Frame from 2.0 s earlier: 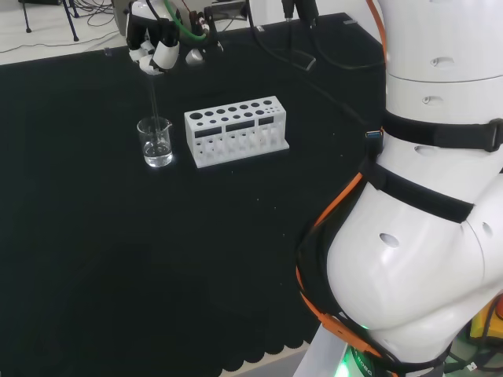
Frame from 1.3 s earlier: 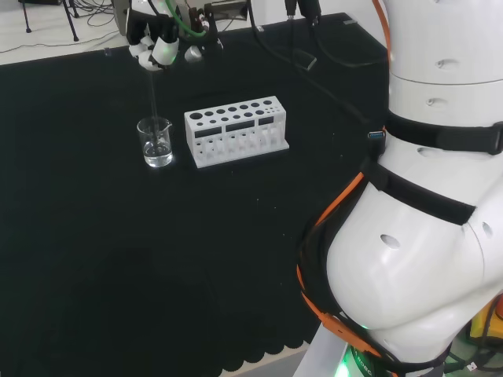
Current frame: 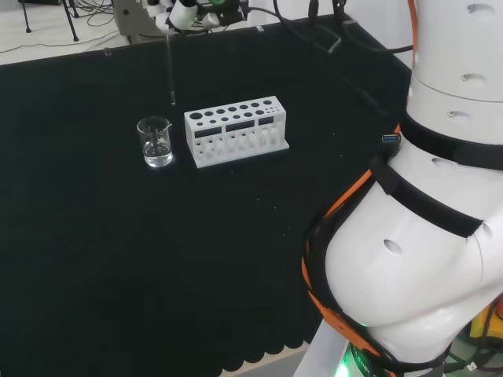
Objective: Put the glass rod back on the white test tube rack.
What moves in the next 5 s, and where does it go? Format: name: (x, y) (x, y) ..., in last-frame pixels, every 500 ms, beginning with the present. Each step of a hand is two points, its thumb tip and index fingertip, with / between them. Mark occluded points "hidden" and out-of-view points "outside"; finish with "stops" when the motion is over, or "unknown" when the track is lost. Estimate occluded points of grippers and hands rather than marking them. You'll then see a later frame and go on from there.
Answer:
clear glass rod: (171, 65) (182, 59) (208, 53) (224, 47) (233, 42) (241, 34) (242, 33) (245, 34) (248, 36) (256, 50) (263, 53)
five-fingered robot hand: (171, 29)/(163, 24) (183, 24)/(176, 17) (210, 18)/(202, 12) (227, 13)/(219, 7) (237, 8)/(229, 2) (244, 0)/(237, 0) (246, 0)/(238, 0) (249, 0)/(241, 0) (252, 0)/(244, 0) (261, 12)/(253, 6) (268, 16)/(261, 10)

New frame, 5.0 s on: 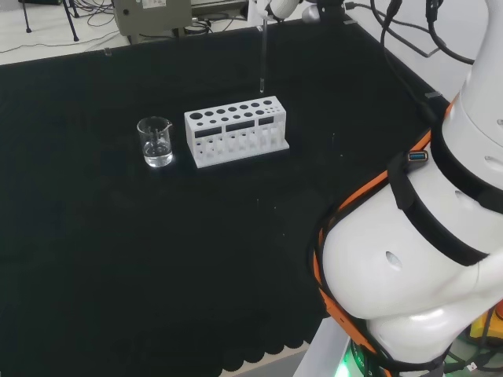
clear glass rod: (263, 53) (260, 60) (260, 62) (261, 67) (262, 71) (262, 71) (261, 76) (260, 82) (258, 88) (257, 95) (256, 99)
five-fingered robot hand: (268, 16)/(261, 10) (265, 24)/(258, 17) (265, 27)/(258, 20) (267, 32)/(260, 26) (266, 36)/(259, 29) (267, 36)/(260, 30) (266, 41)/(260, 34) (265, 46)/(259, 40) (263, 53)/(256, 47) (259, 60)/(252, 54) (258, 63)/(251, 58)

